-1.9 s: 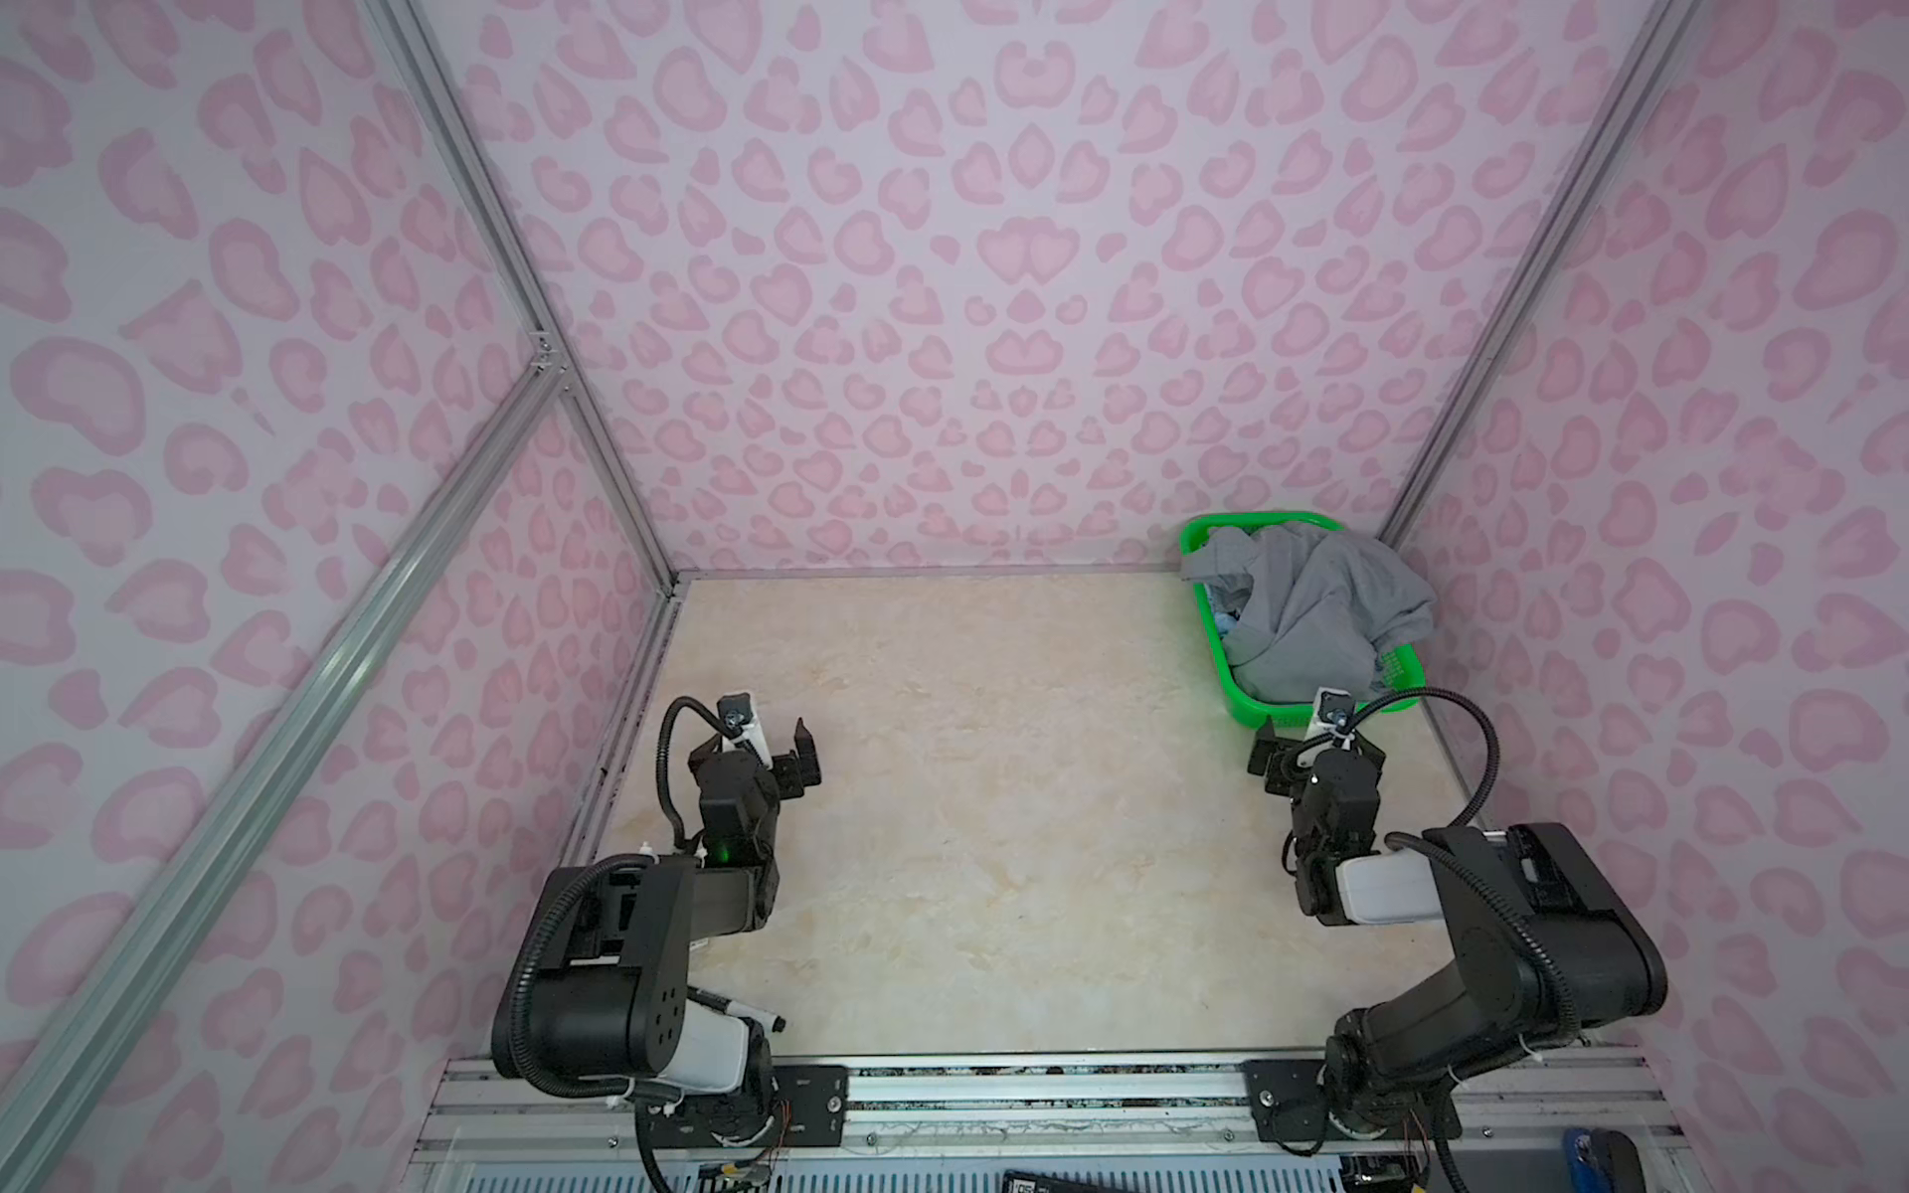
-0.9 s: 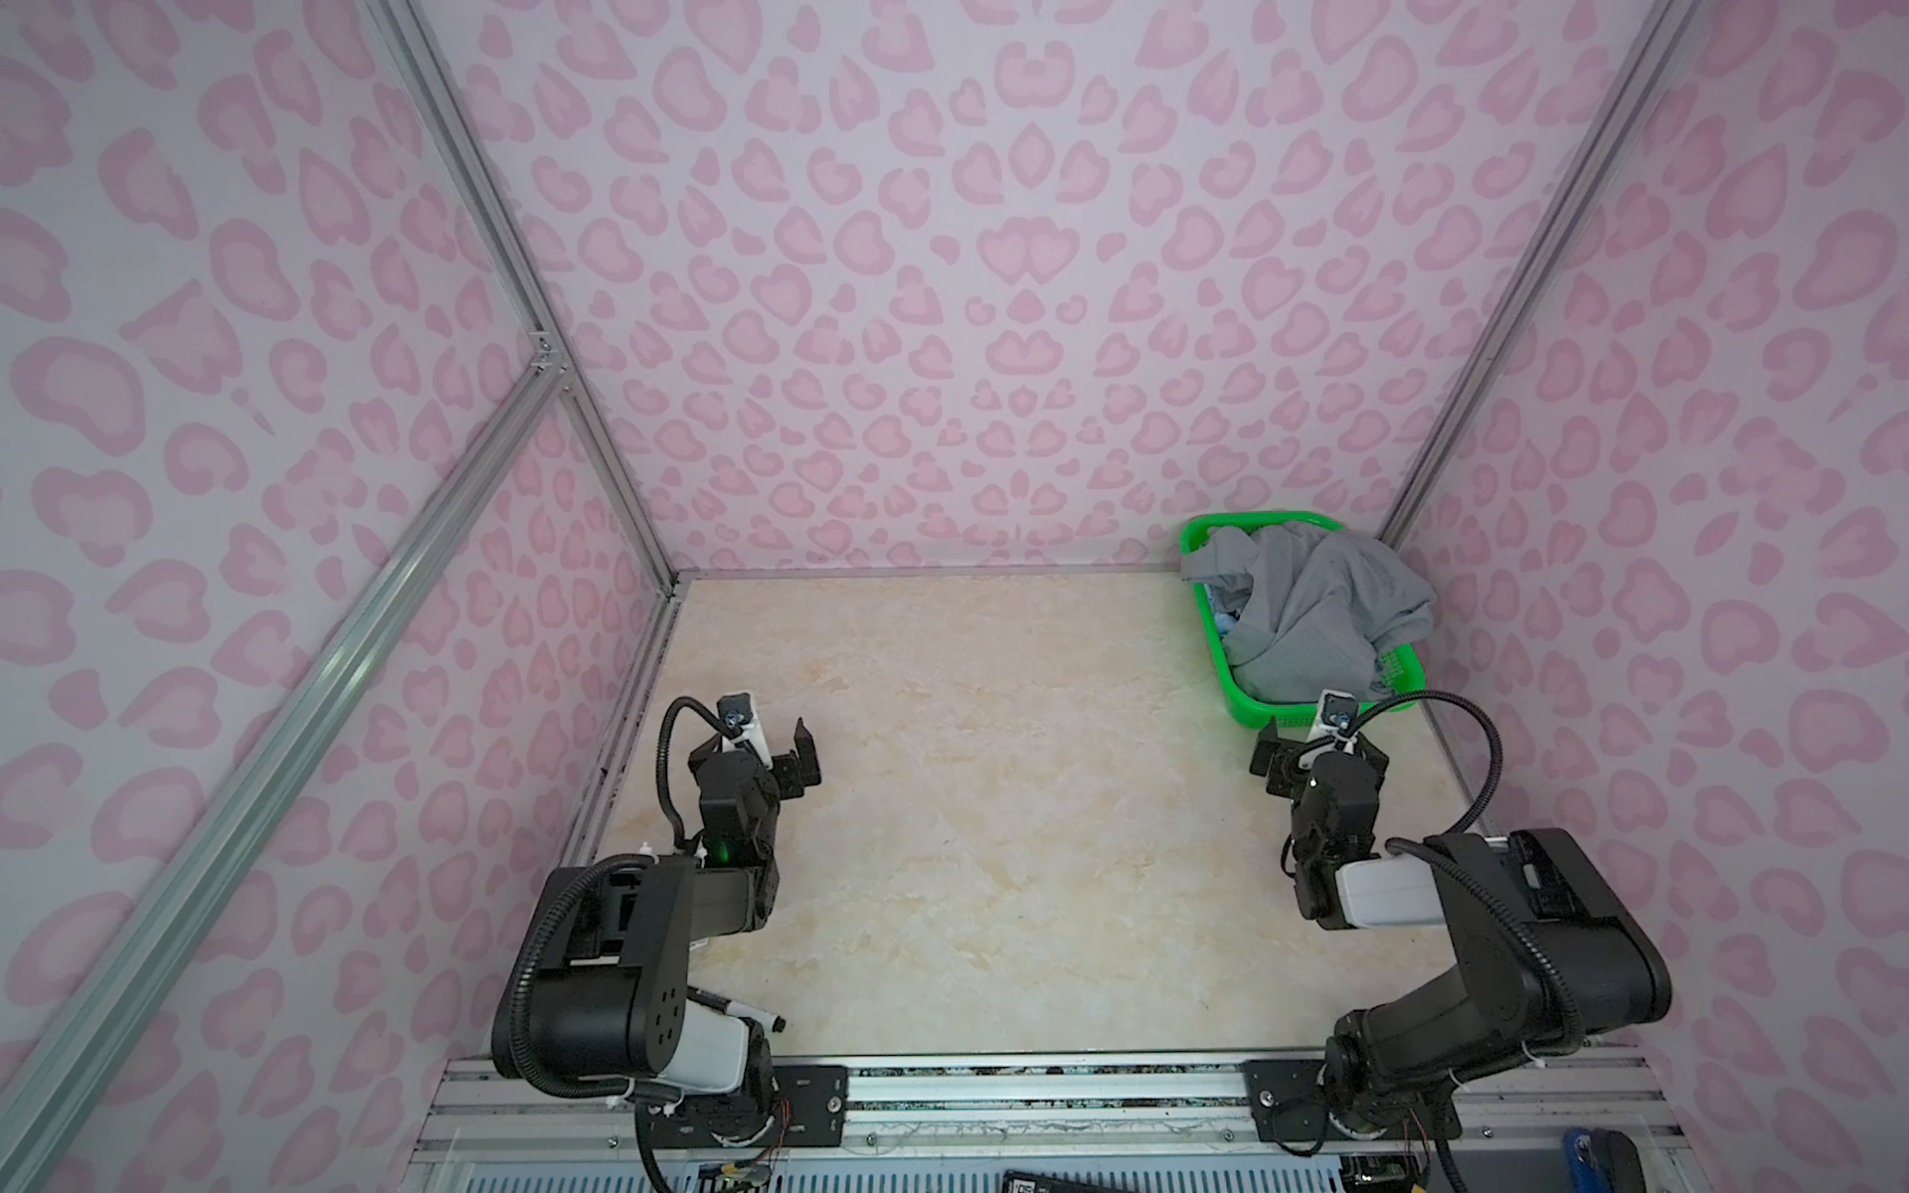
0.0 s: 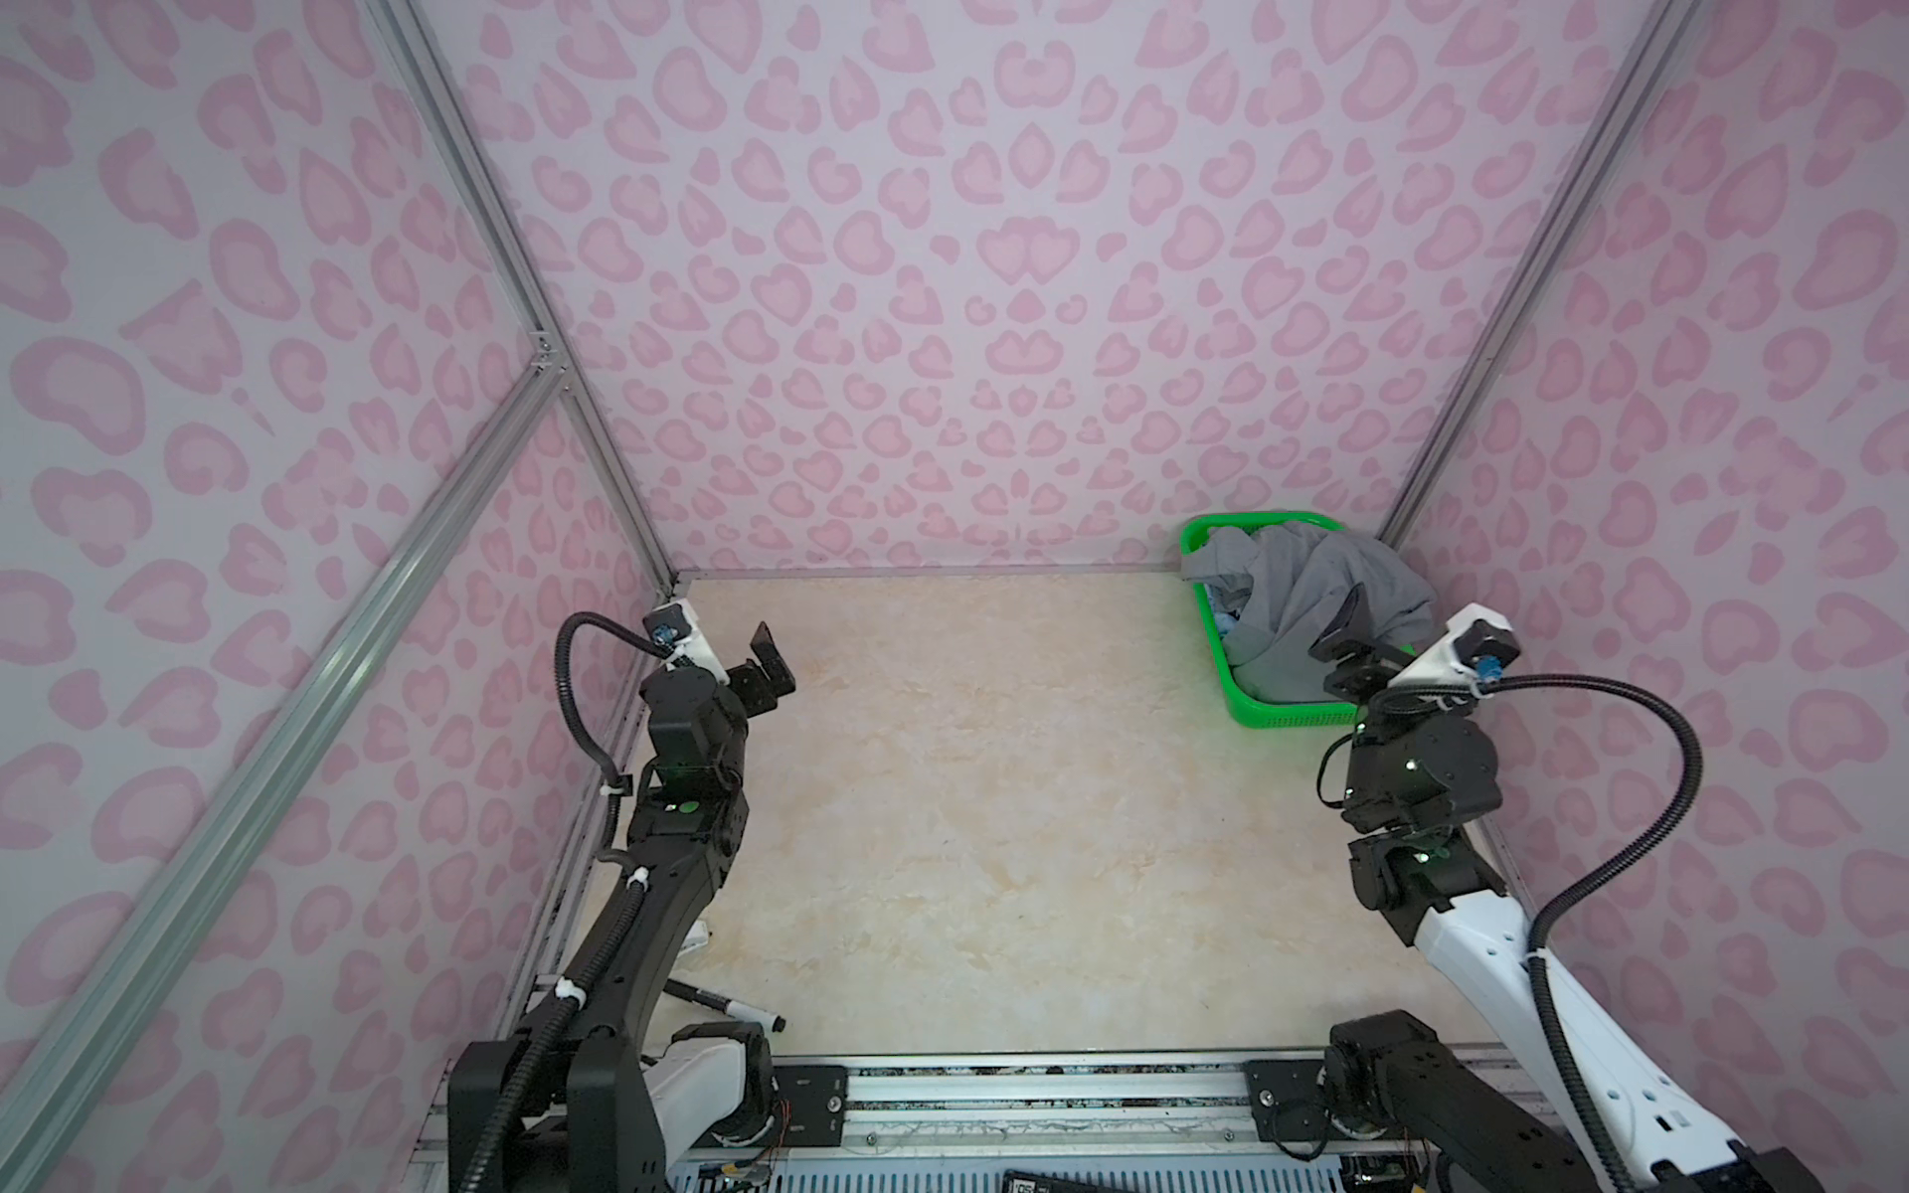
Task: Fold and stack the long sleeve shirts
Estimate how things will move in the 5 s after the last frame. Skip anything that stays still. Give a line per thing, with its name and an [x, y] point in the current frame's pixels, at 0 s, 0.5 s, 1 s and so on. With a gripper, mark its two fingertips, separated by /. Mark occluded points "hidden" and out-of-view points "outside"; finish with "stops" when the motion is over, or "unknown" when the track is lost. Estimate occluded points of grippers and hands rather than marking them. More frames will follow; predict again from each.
grey long sleeve shirt: [1309, 605] [1309, 605] [1309, 605] [1309, 605] [1309, 605] [1309, 603] [1305, 588] [1308, 532] [1286, 524] [1084, 592] [1121, 570]
robot's left gripper: [688, 653]/[766, 627] [722, 669]/[774, 623] [742, 741]/[808, 703] [745, 741]/[811, 704] [748, 740]/[814, 704] [749, 740]/[814, 704] [751, 739]/[816, 704] [757, 740]/[821, 706] [762, 727]/[825, 699] [758, 727]/[828, 724] [706, 737]/[787, 721]
robot's right gripper: [1358, 588]/[1445, 626] [1291, 546]/[1369, 573] [1263, 566]/[1310, 579] [1250, 590]/[1264, 595] [1215, 571]/[1272, 586] [1252, 571]/[1254, 572] [1272, 469]/[1272, 469] [1367, 333]/[1367, 333] [1387, 237]/[1387, 237] [1064, 370]/[1064, 370] [1214, 297]/[1214, 297]

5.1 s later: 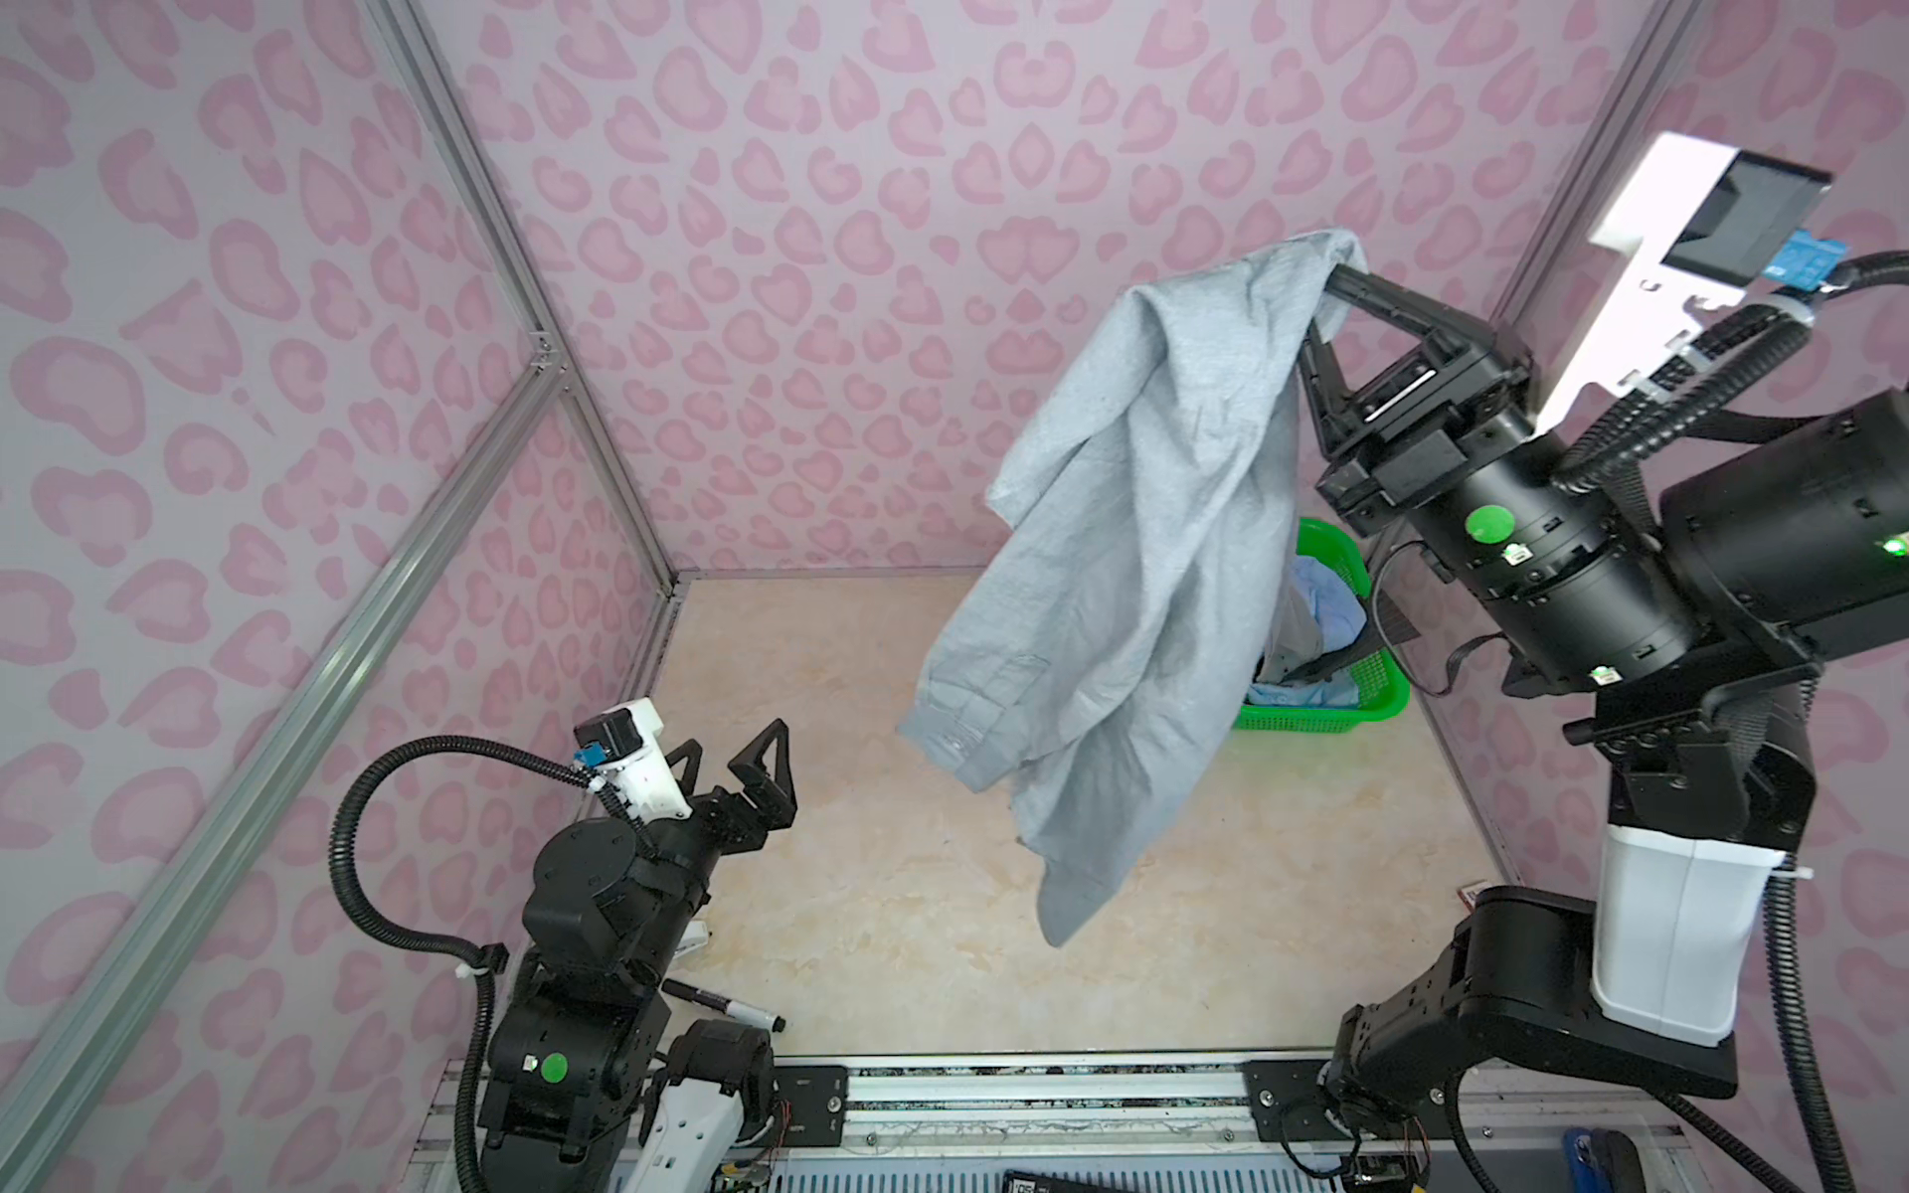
grey long sleeve shirt: [1142, 561] [1137, 610] [1062, 596] [1071, 665] [1056, 653] [998, 603] [933, 540] [913, 601] [906, 658] [947, 695] [949, 719]
robot's left gripper: [701, 740]/[783, 723] [851, 759]/[904, 801] [880, 733]/[933, 790] [941, 691]/[1001, 735] [1003, 717]/[1009, 722] [893, 593]/[897, 595] [852, 418]/[858, 420] [748, 444]/[754, 444] [852, 526]/[858, 527] [927, 549]/[931, 549] [910, 595]/[914, 596]
robot's right gripper: [1281, 266]/[1281, 266] [1197, 312]/[1197, 312] [1106, 389]/[1106, 389] [1068, 433]/[1068, 433] [1047, 458]/[1047, 458] [1105, 468]/[1108, 468] [1189, 477]/[1208, 487] [1157, 594]/[1193, 618] [1131, 630]/[1161, 649] [1164, 615]/[1198, 638] [1131, 658]/[1161, 669]

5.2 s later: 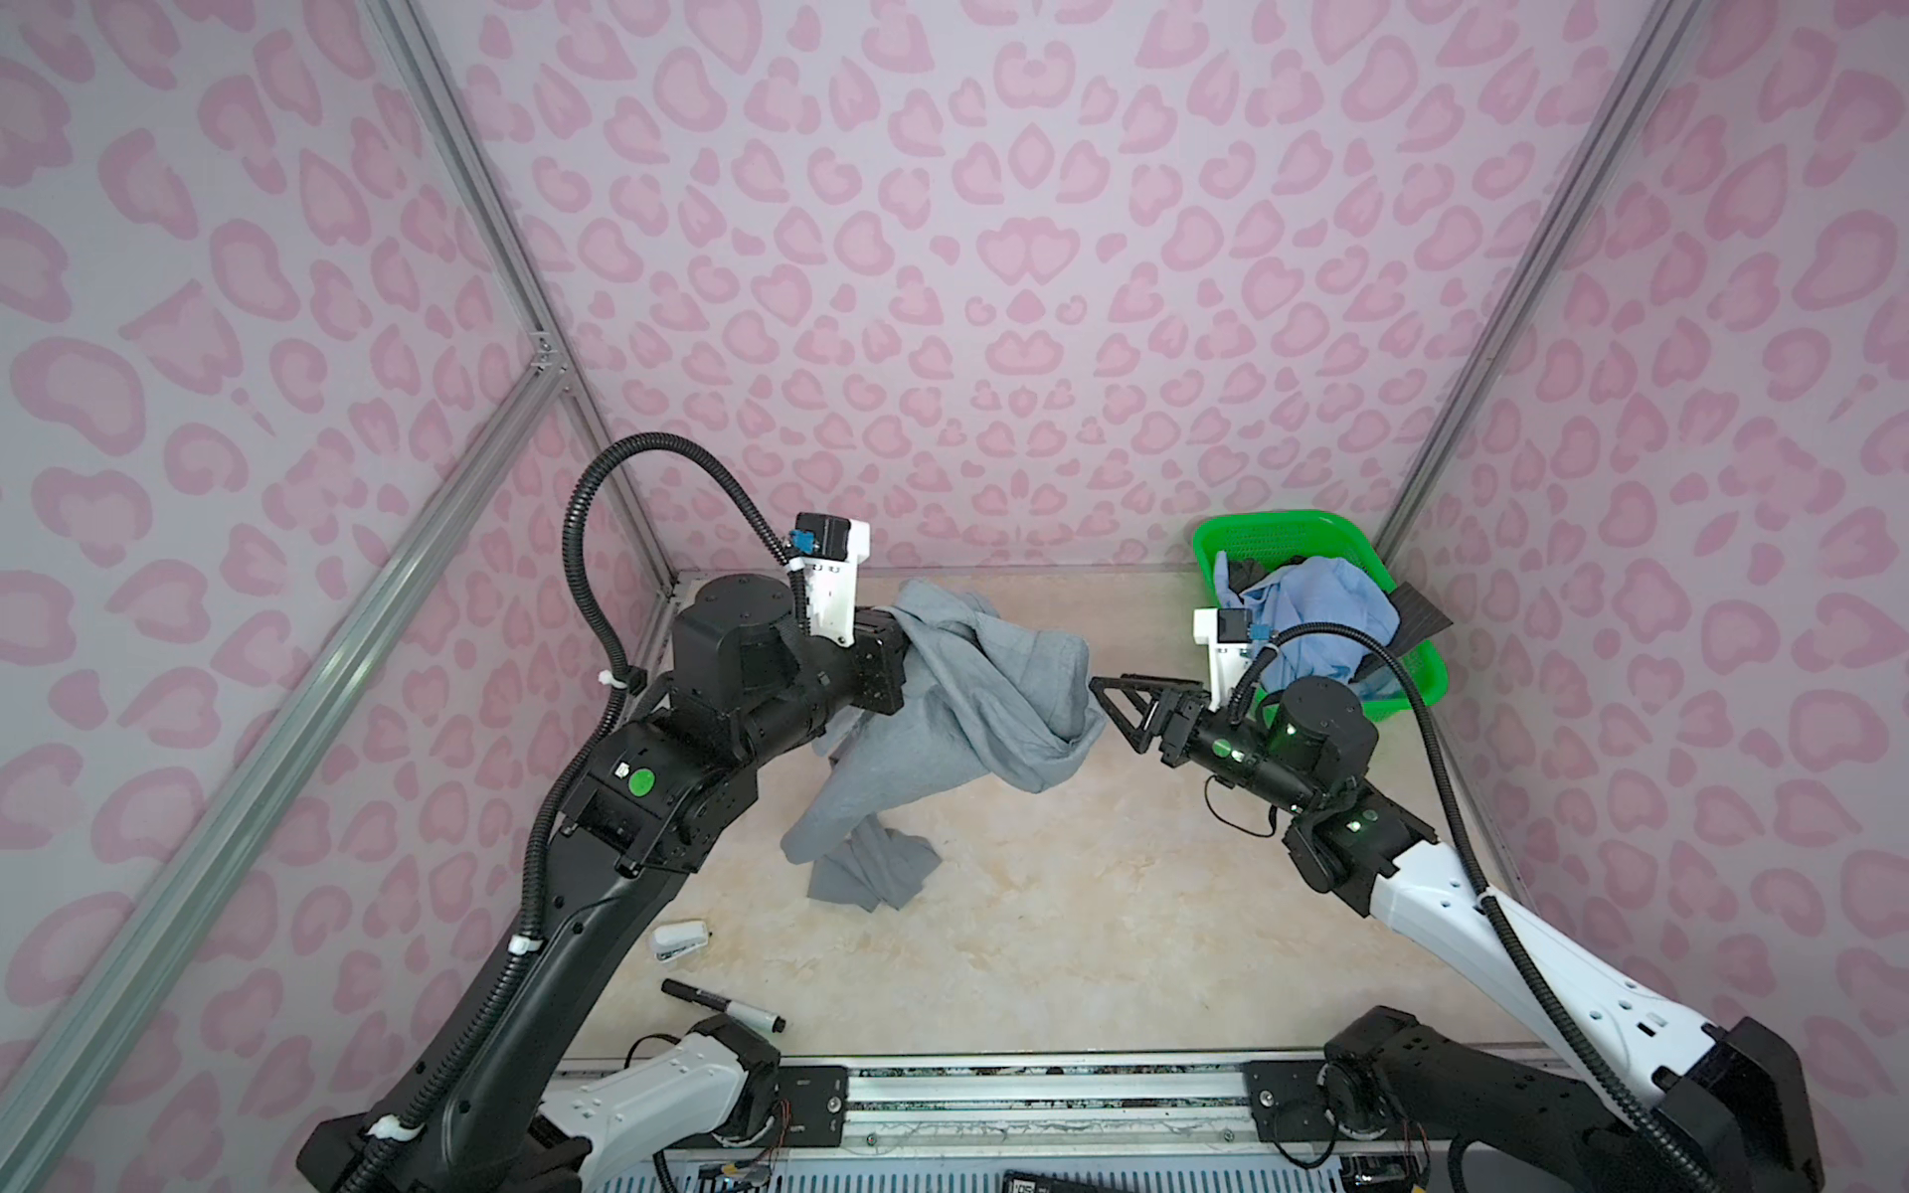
grey long sleeve shirt: [940, 725] [949, 731] [958, 725] [1095, 817] [1113, 814] [1112, 829] [1111, 844] [1110, 859] [1110, 859] [1110, 859] [1047, 788]
robot's left gripper: [917, 612]/[921, 612] [911, 620]/[915, 621] [907, 634]/[912, 635] [924, 738]/[973, 751] [1012, 865]/[1062, 924] [1060, 857]/[1110, 915] [998, 843]/[1059, 885] [1003, 859]/[1061, 886] [1042, 870]/[1064, 880] [1056, 793]/[1058, 793] [951, 471]/[954, 470]
robot's right gripper: [1095, 680]/[1120, 679] [1068, 686]/[1084, 673] [1112, 649]/[1112, 649] [1193, 630]/[1193, 630] [1207, 614]/[1207, 614] [1222, 592]/[1222, 592] [1169, 692]/[1225, 694] [1175, 709]/[1241, 718] [1173, 721]/[1239, 729] [1178, 742]/[1244, 747] [1135, 787]/[1195, 756]

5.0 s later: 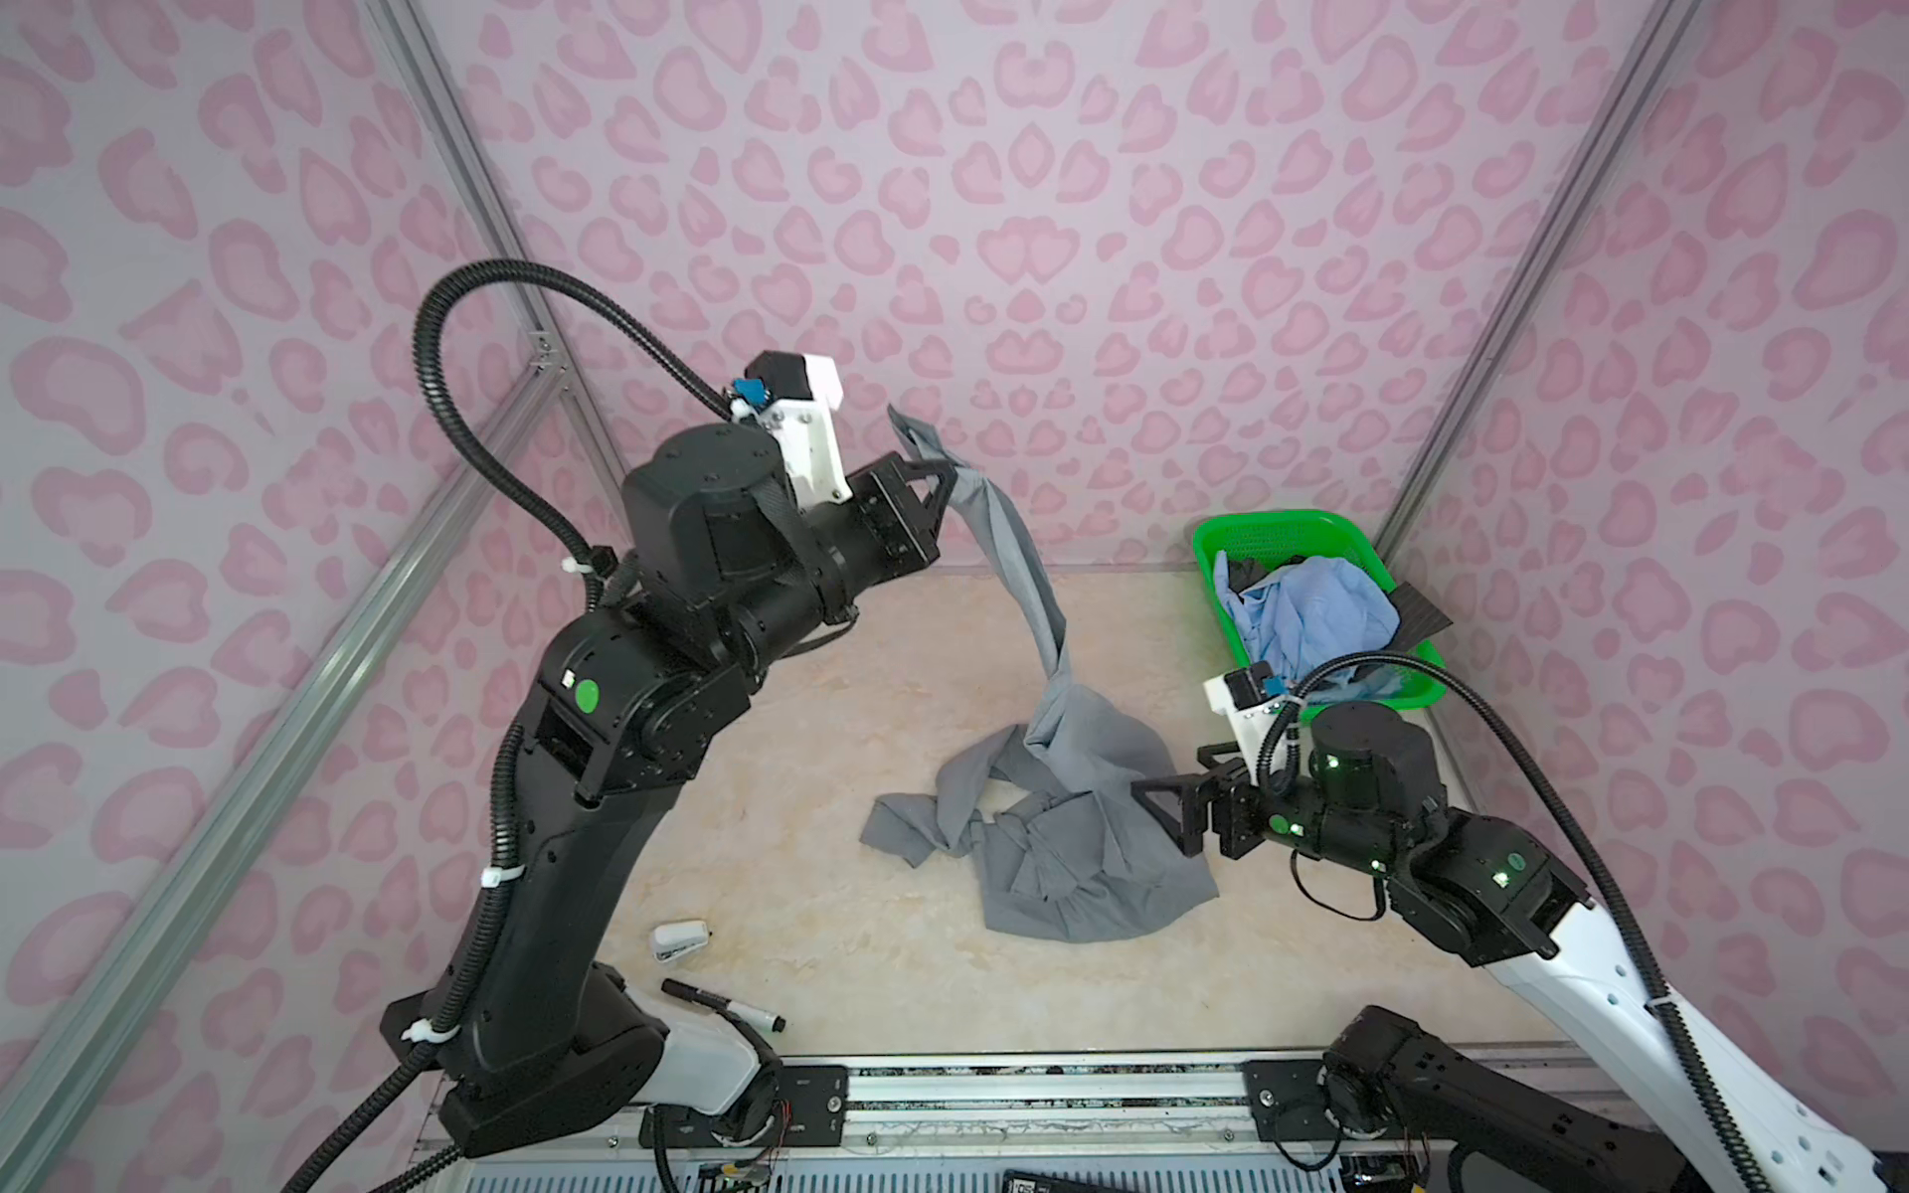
grey long sleeve shirt: [1047, 787] [1042, 765] [1037, 764] [1061, 761] [1100, 756] [1123, 751] [1135, 747] [1085, 713] [995, 728] [953, 775] [940, 814]
robot's left gripper: [951, 471]/[954, 470] [927, 444]/[929, 442] [950, 450]/[952, 448] [980, 469]/[982, 467] [916, 650]/[993, 660] [980, 740]/[1047, 773] [1047, 731]/[1081, 752] [1010, 701]/[1013, 702] [939, 654]/[940, 653] [957, 615]/[959, 613] [988, 618]/[989, 615]
robot's right gripper: [1135, 787]/[1195, 756] [1078, 770]/[1147, 709] [1054, 768]/[1109, 712] [1045, 698]/[1045, 698] [1222, 558]/[1222, 558] [1234, 561]/[1234, 561] [1237, 564]/[1237, 564] [1238, 530]/[1238, 530] [1150, 476]/[1196, 486] [1174, 589]/[1239, 584] [993, 771]/[1039, 730]

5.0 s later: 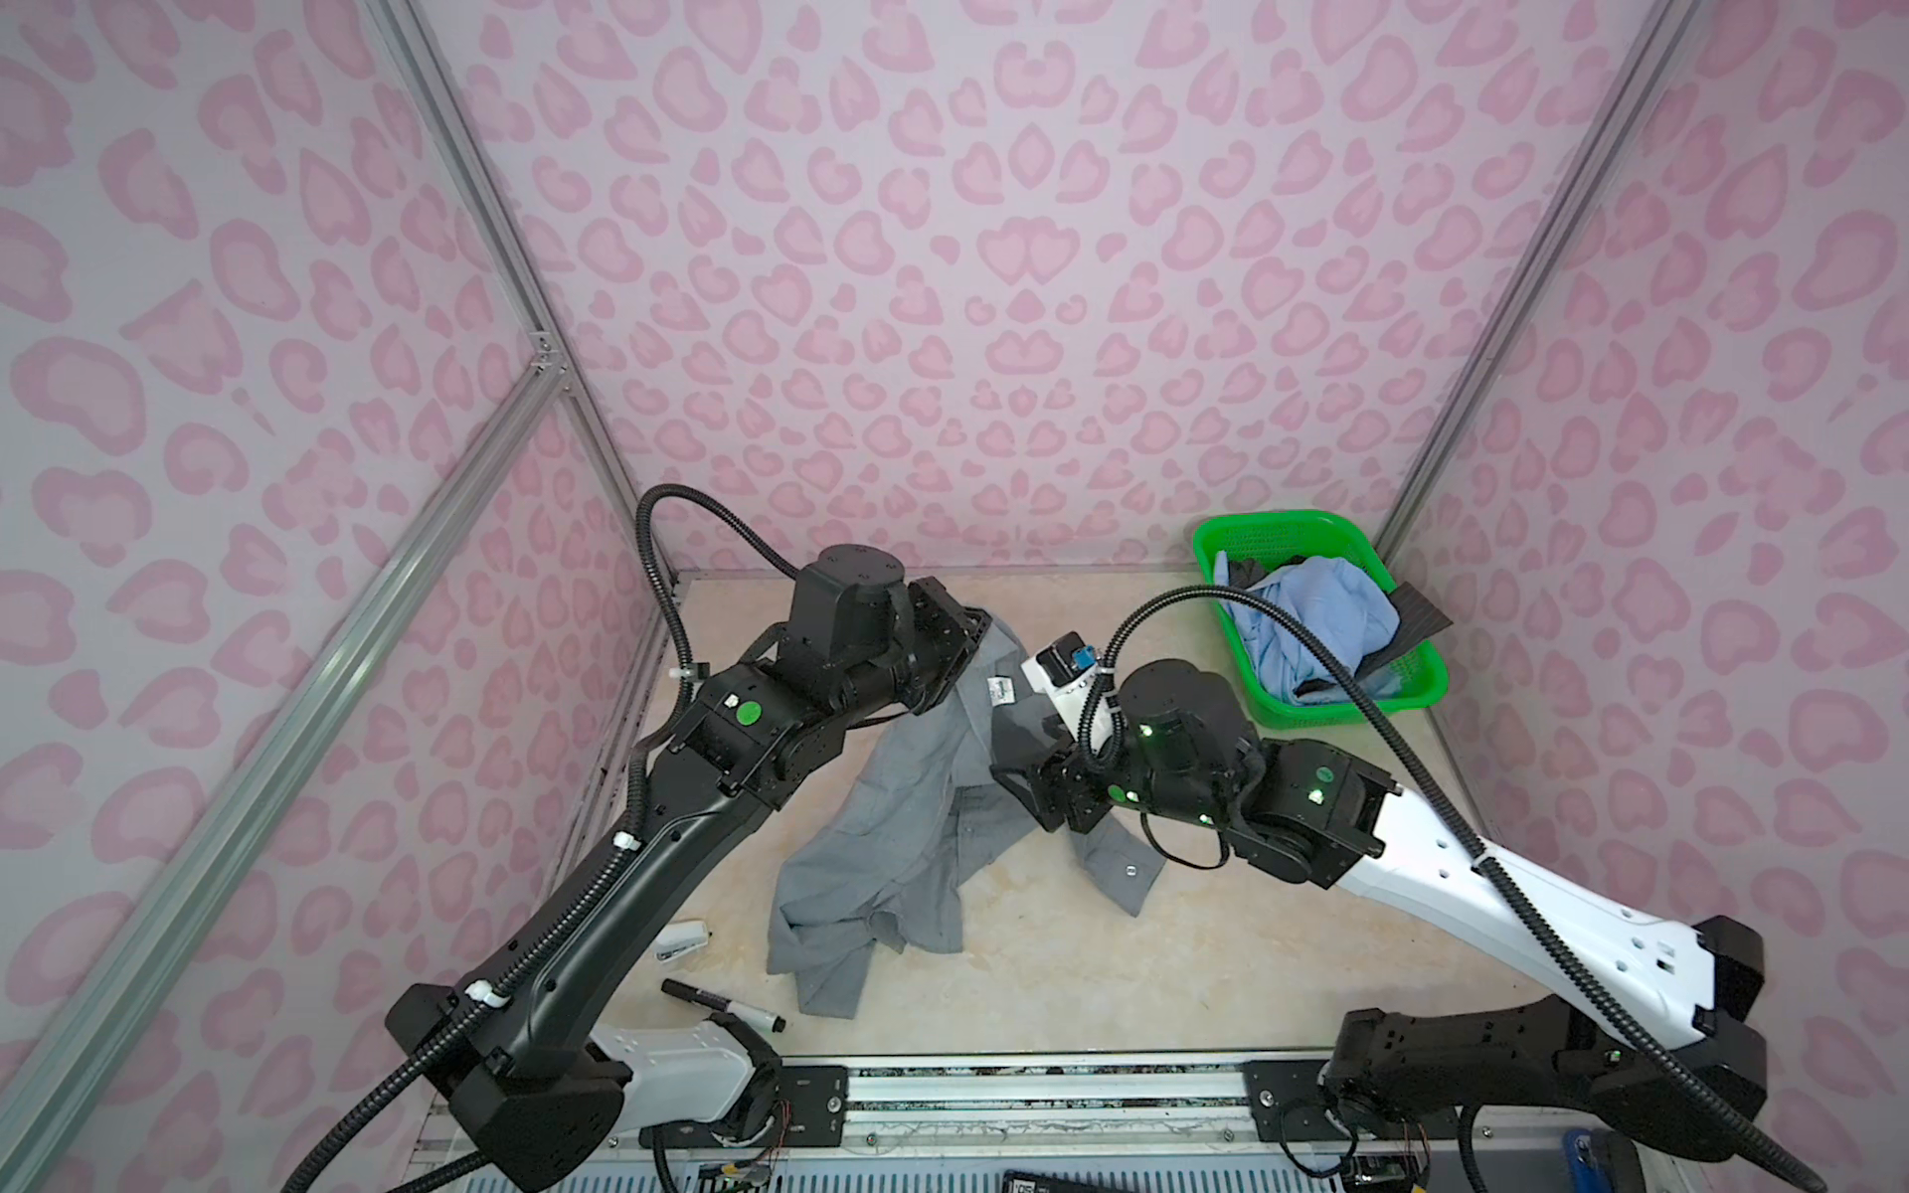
grey long sleeve shirt: [940, 814] [935, 815] [934, 817] [1001, 794] [1069, 771] [1136, 749] [1144, 722] [1137, 708] [1065, 674] [981, 641] [1026, 653]
robot's left gripper: [988, 618]/[989, 615] [977, 628]/[978, 625] [968, 621]/[968, 618] [842, 612]/[874, 542] [852, 780]/[913, 745] [937, 839]/[984, 814] [990, 837]/[1028, 837] [981, 850]/[1030, 858] [990, 855]/[992, 855] [780, 672]/[782, 672] [875, 626]/[877, 626]
robot's right gripper: [993, 771]/[1039, 730] [961, 727]/[994, 706] [959, 711]/[960, 711] [1059, 660]/[1059, 660] [1242, 604]/[1242, 604] [1262, 556]/[1262, 556] [1212, 503]/[1212, 503] [1199, 482]/[1199, 482] [1181, 476]/[1181, 476] [904, 385]/[904, 385] [1232, 345]/[1232, 345]

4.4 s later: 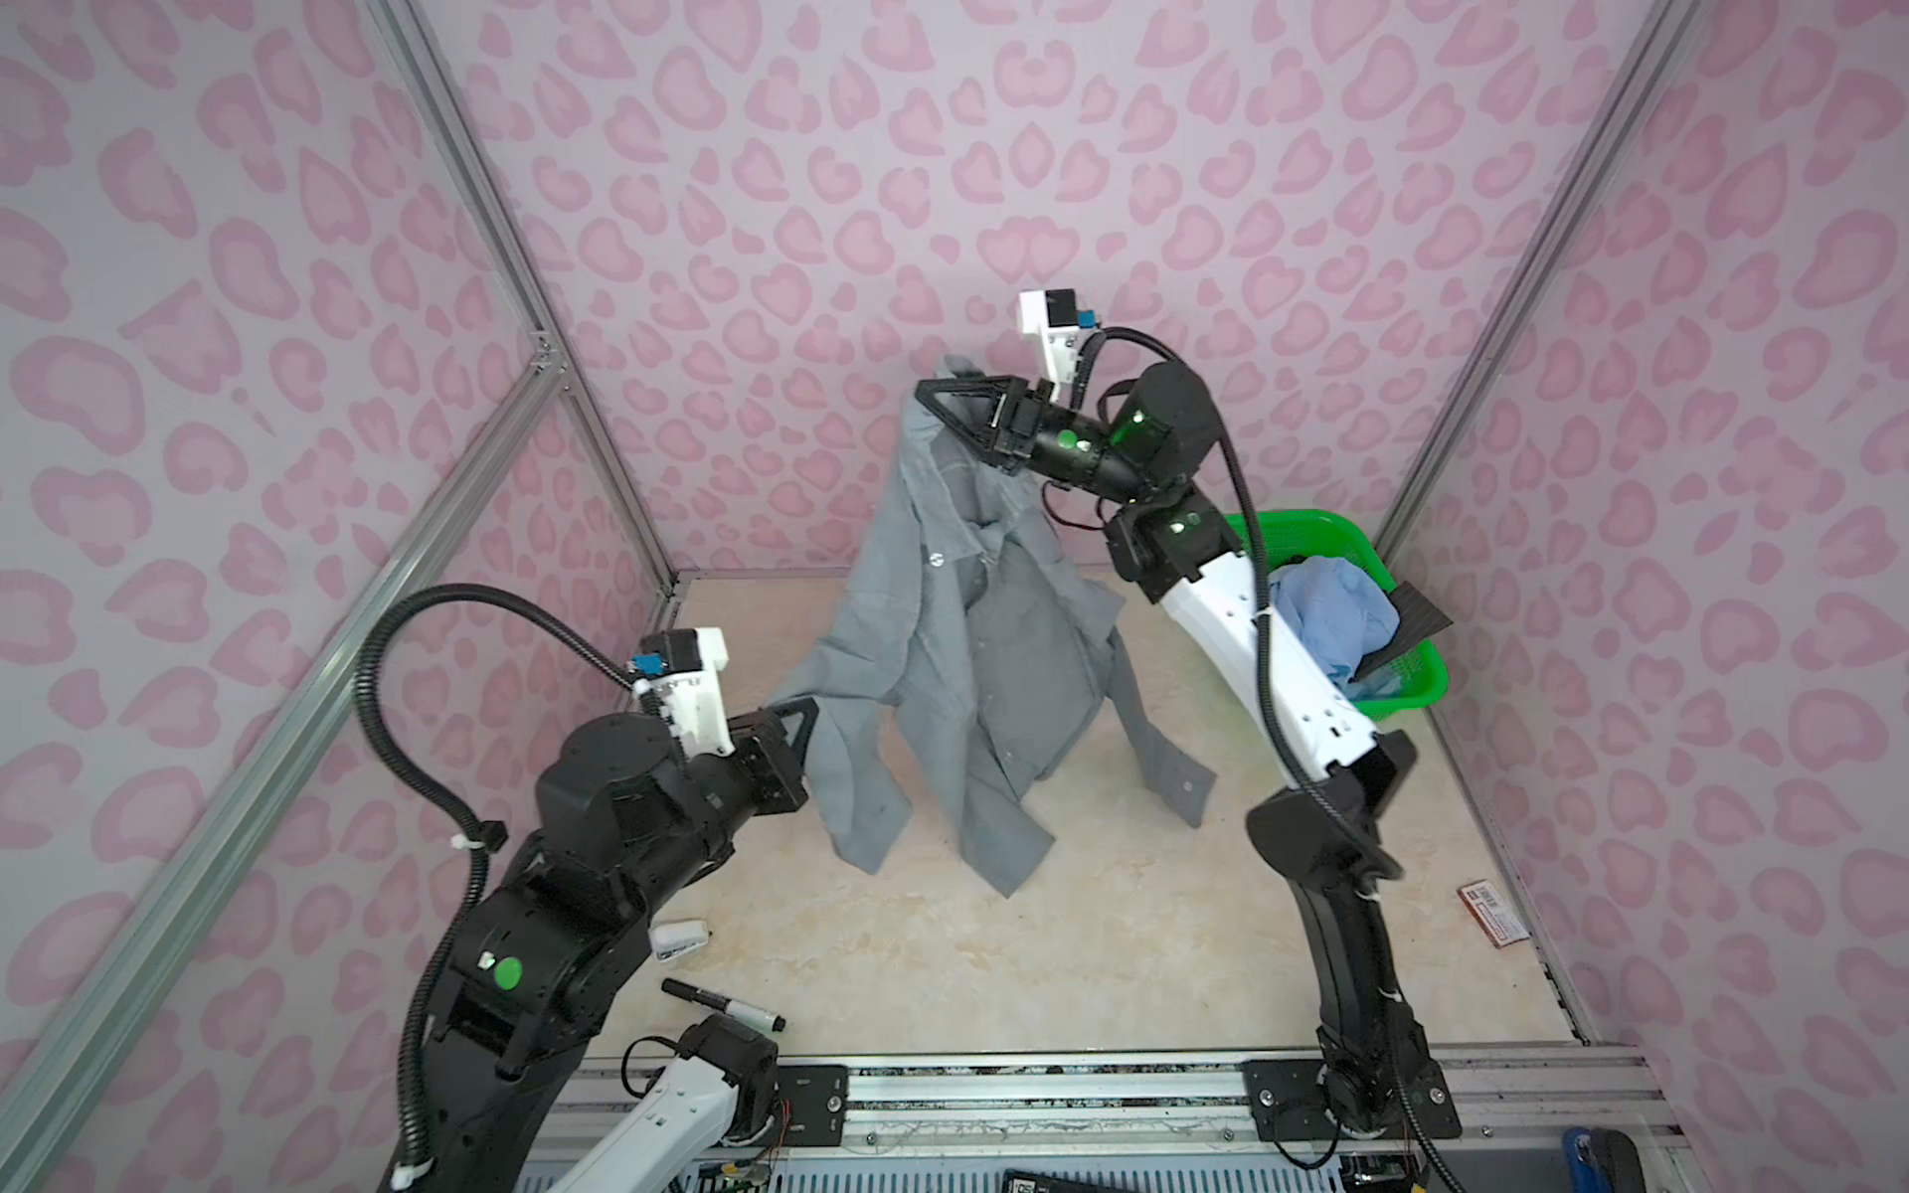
grey long sleeve shirt: [972, 638] [1017, 650] [1062, 662] [1082, 689] [1103, 716] [1107, 722] [1107, 722] [1111, 736] [1105, 742] [1063, 774] [1018, 806]
robot's left gripper: [818, 704]/[820, 704] [806, 598]/[808, 598] [1014, 782]/[1016, 782] [1005, 792]/[1086, 802] [963, 677]/[1032, 675] [934, 700]/[988, 685] [925, 688]/[978, 665] [945, 652]/[994, 629] [930, 678]/[977, 651] [867, 789]/[912, 746] [825, 908]/[870, 857]
robot's right gripper: [924, 390]/[924, 390] [1125, 349]/[1125, 349] [1235, 585]/[1235, 585] [1245, 743]/[1245, 743] [1255, 766]/[1255, 766] [1251, 766]/[1251, 766] [1264, 765]/[1280, 793] [1277, 774]/[1302, 803] [1184, 757]/[1209, 779] [1068, 702]/[1097, 723] [974, 715]/[1007, 727]

